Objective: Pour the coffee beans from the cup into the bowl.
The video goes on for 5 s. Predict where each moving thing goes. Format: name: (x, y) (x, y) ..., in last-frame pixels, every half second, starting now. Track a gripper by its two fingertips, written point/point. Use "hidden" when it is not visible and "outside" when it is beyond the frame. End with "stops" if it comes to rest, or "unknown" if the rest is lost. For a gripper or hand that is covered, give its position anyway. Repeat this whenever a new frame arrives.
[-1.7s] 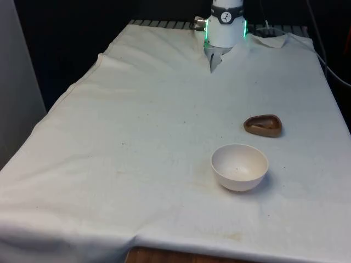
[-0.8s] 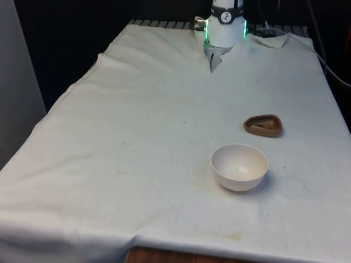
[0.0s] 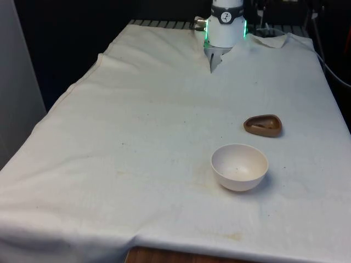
black robot gripper: (261, 25)/(304, 30) (270, 41)/(312, 46) (278, 57)/(319, 63) (283, 74)/(322, 81) (282, 91)/(319, 99) (278, 101)/(315, 109) (275, 111)/(311, 118) (268, 117)/(304, 125) (265, 121)/(301, 128) (262, 125)/(297, 131) (261, 125)/(297, 131)

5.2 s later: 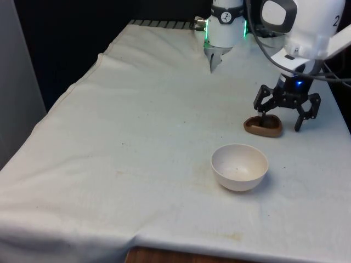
brown wooden cup: (263, 125) (263, 125) (263, 125) (263, 125) (264, 126) (262, 126) (261, 121) (260, 116) (260, 112) (259, 113) (257, 114)
black robot gripper: (261, 125)/(297, 130) (261, 124)/(296, 129) (261, 123)/(297, 129) (261, 123)/(297, 129) (267, 126)/(289, 131) (273, 126)/(282, 130) (275, 122)/(280, 126) (275, 117)/(281, 122) (275, 113)/(281, 118) (275, 114)/(281, 120) (275, 115)/(281, 122)

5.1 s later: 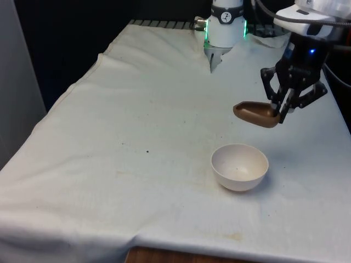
brown wooden cup: (257, 114) (257, 124) (252, 133) (249, 136) (248, 136) (246, 139) (248, 140) (249, 144) (247, 145) (240, 145) (232, 145)
coffee beans: hidden hidden hidden (248, 136) (248, 136) (245, 139) (247, 140) (247, 145) (246, 146) (239, 146) (231, 146)
black robot gripper: (275, 116)/(281, 122) (275, 126)/(281, 133) (270, 134)/(277, 142) (268, 136)/(275, 143) (268, 136)/(275, 143) (264, 138)/(272, 144) (267, 138)/(275, 144) (267, 141)/(276, 146) (264, 141)/(274, 145) (256, 139)/(266, 143) (247, 138)/(258, 141)

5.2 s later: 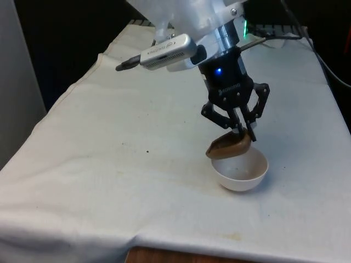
brown wooden cup: (229, 145) (239, 142) (247, 140) (255, 137) (264, 133) (266, 130) (264, 125) (262, 121) (261, 116) (262, 111) (265, 106)
coffee beans: (228, 146) (237, 144) (245, 142) (248, 141) hidden (253, 139) (246, 152) (238, 164) (235, 173) (238, 175) (238, 175)
black robot gripper: (243, 137)/(254, 140) (252, 134)/(263, 136) (259, 131)/(271, 132) (266, 126)/(278, 127) (274, 119)/(286, 119) (275, 116)/(287, 115) (272, 111)/(283, 108) (269, 105)/(280, 102) (267, 100)/(277, 96) (267, 93)/(278, 88) (269, 87)/(279, 81)

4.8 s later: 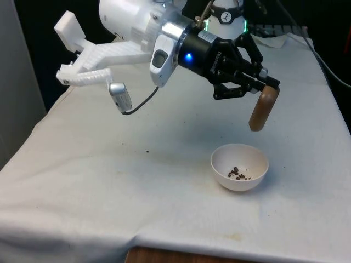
brown wooden cup: (264, 108) (267, 102) (268, 93) (269, 84) (268, 76) (268, 69) (270, 65) (276, 68) (278, 69) (275, 71) (270, 73)
coffee beans: (238, 175) (240, 169) (240, 166) (237, 174) stops
black robot gripper: (269, 90)/(279, 84) (269, 82)/(279, 75) (268, 73)/(278, 65) (266, 65)/(276, 56) (264, 56)/(273, 47) (263, 49)/(272, 39) (265, 46)/(274, 35) (273, 48)/(282, 39) (277, 50)/(285, 42) (274, 52)/(283, 45) (271, 56)/(279, 49)

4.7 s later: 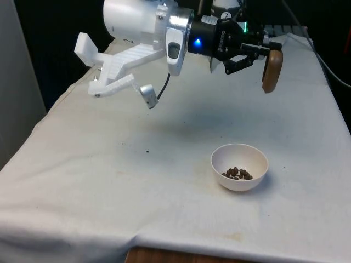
brown wooden cup: (273, 71) (268, 74) (263, 78) (255, 84) (244, 90) (234, 94) (223, 98) (213, 103) (205, 107) (197, 111) (190, 116)
black robot gripper: (273, 53)/(281, 47) (269, 57)/(278, 51) (265, 62)/(274, 57) (258, 68)/(267, 64) (248, 75)/(257, 71) (239, 79)/(248, 77) (228, 85)/(237, 83) (219, 90)/(229, 89) (212, 95)/(221, 96) (205, 101)/(214, 103) (199, 107)/(208, 109)

